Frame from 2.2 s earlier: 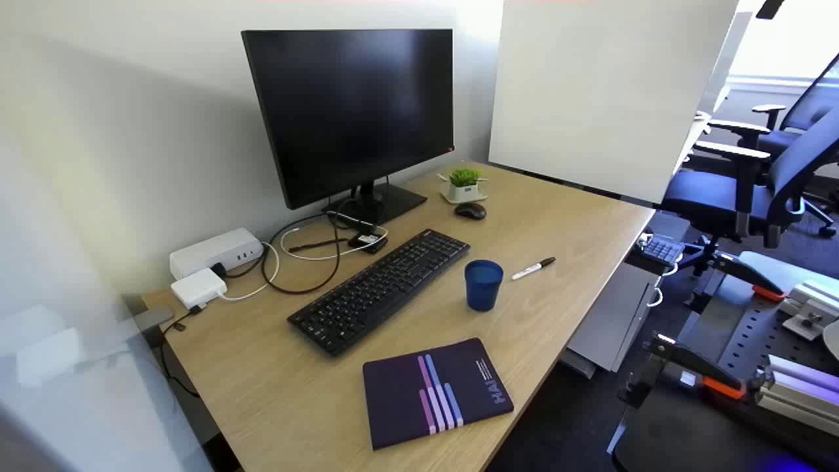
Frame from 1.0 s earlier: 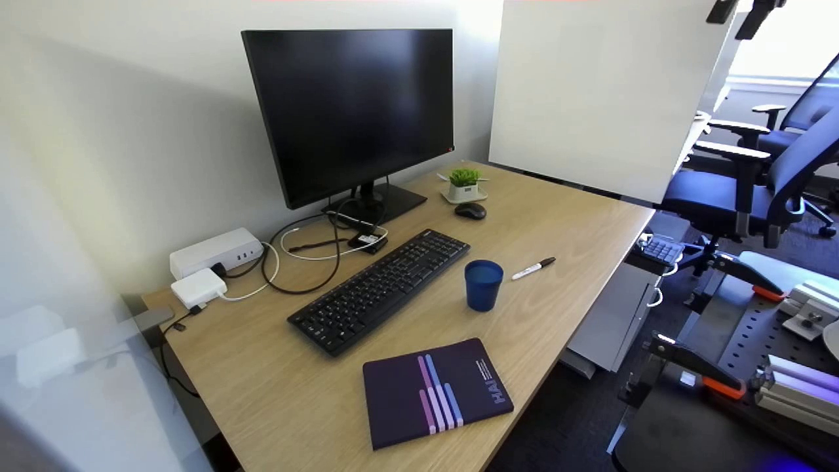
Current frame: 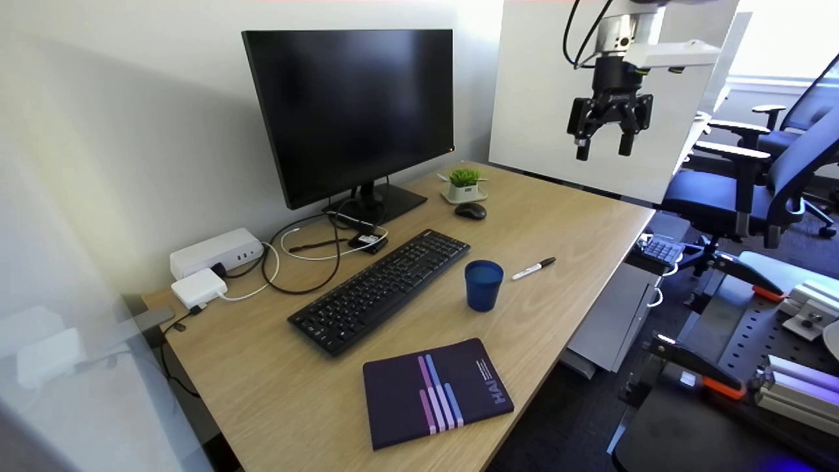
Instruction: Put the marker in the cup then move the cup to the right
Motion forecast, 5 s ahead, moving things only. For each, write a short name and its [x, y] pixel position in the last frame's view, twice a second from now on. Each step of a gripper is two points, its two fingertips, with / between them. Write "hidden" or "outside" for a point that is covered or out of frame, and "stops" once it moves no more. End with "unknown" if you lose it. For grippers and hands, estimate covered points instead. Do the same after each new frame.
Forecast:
gripper: [622, 153]/[584, 158] [599, 180]/[557, 184] [593, 188]/[549, 191] [596, 198]/[553, 202] [575, 213]/[532, 215] [551, 237]/[512, 234] [562, 259]/[525, 255] [571, 255]/[536, 250] [569, 256]/[536, 248] [561, 257]/[530, 247] [551, 263]/[520, 253]

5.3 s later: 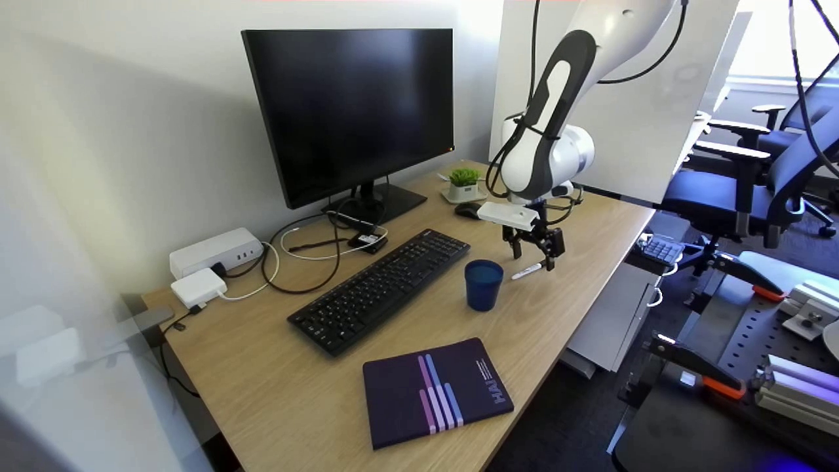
white marker with black cap: [534, 269] [533, 269] [528, 265] [528, 266] [528, 264] [524, 218] [523, 155] [517, 122] [506, 119] [506, 162] [509, 186]
gripper: [550, 267]/[519, 257] [540, 265]/[519, 257] [539, 267]/[520, 259] [535, 268]/[522, 263] [532, 268]/[527, 266] [525, 224]/[520, 223] [526, 151]/[520, 151] [521, 120]/[514, 121] [509, 117]/[503, 120] [509, 162]/[503, 164] [511, 187]/[504, 189]

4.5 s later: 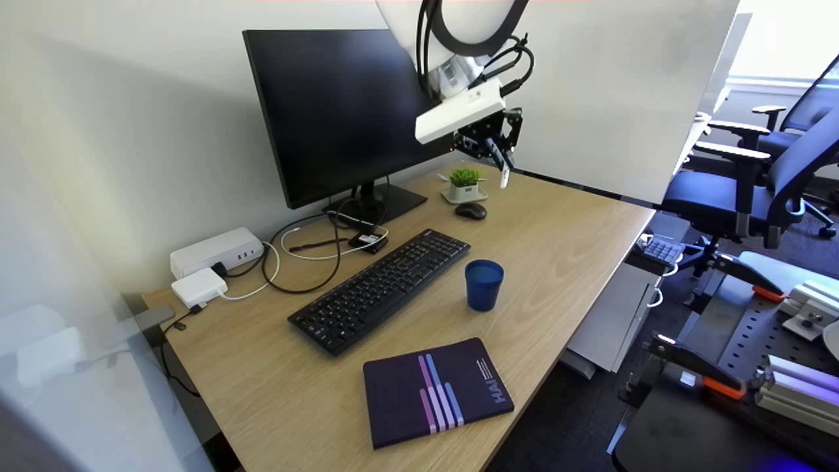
white marker with black cap: [506, 165] [509, 187] [527, 208] [533, 216] [519, 206] [499, 194] [493, 210] [491, 229] [484, 246] hidden hidden
gripper: [509, 164]/[503, 166] [511, 188]/[505, 190] [527, 205]/[520, 207] [537, 214]/[530, 217] [522, 199]/[515, 201] [498, 187]/[491, 189] [494, 203]/[488, 205] [490, 222]/[484, 224] [482, 234]/[476, 236] stops

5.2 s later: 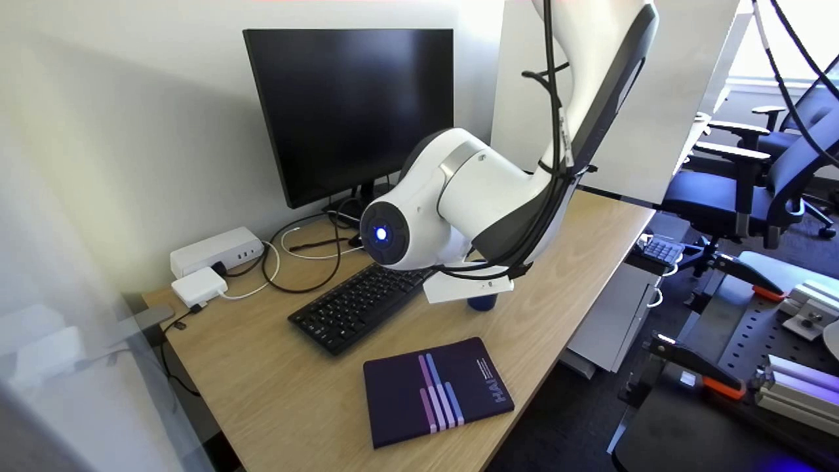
gripper: [484, 234]/[479, 236] [484, 236]/[478, 237] [482, 250]/[476, 251] [482, 260]/[476, 262] [487, 264]/[481, 265] [495, 260]/[469, 266] [502, 242]/[461, 250] [510, 219]/[469, 228] [513, 193]/[471, 202] [536, 187]/[493, 196] [530, 181]/[485, 186]

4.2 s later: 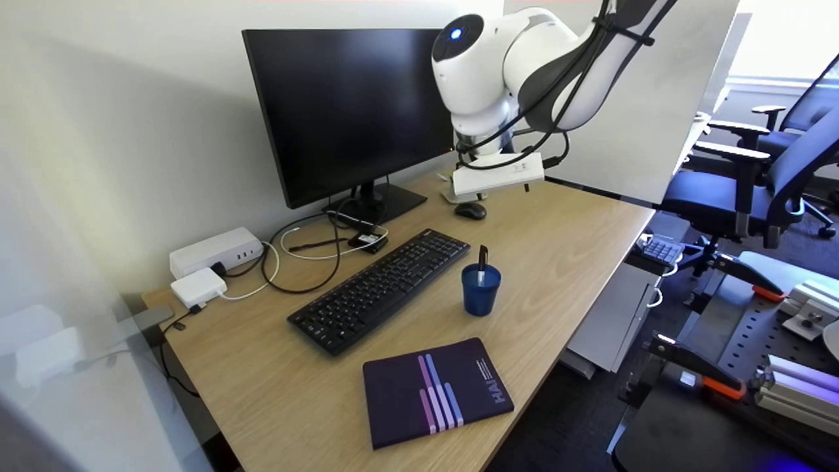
gripper: [522, 188]/[480, 197] [539, 185]/[495, 193] [520, 178]/[475, 180] [527, 175]/[489, 178] [530, 175]/[494, 178] [536, 177]/[499, 181] [530, 187]/[490, 192] [527, 207]/[482, 215] [526, 234]/[481, 242] [515, 252]/[473, 258] [515, 254]/[473, 262]

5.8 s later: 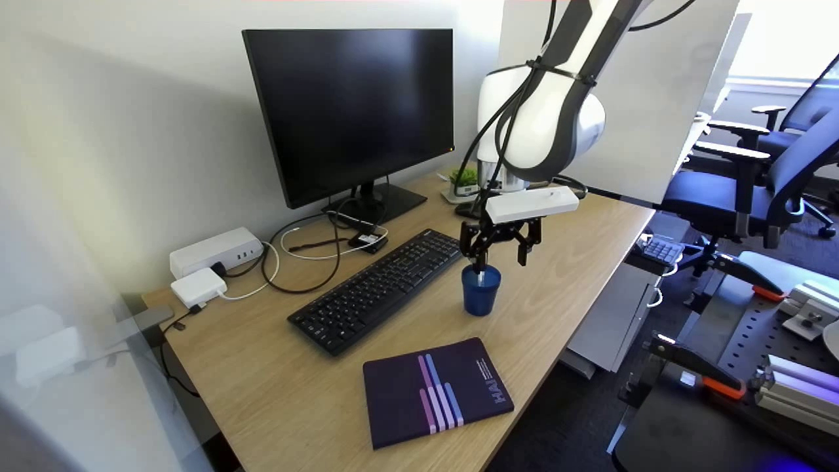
white marker with black cap: [481, 270] [481, 270] [481, 270] [482, 270] [483, 268] [484, 255] [496, 227] [515, 201] [533, 183] [540, 174] [548, 176]
blue plastic cup: [481, 288] [481, 288] [481, 288] [481, 288] [482, 286] [483, 273] [495, 243] [515, 215] [532, 197] [538, 187] [547, 189]
gripper: [519, 262]/[479, 271] [520, 267]/[481, 276] [520, 270]/[481, 280] [510, 275]/[490, 279] [500, 273]/[498, 273] [501, 268]/[499, 268] [506, 225]/[504, 225] [538, 208]/[536, 209] [550, 187]/[548, 187] [555, 177]/[553, 177] [568, 182]/[567, 182]

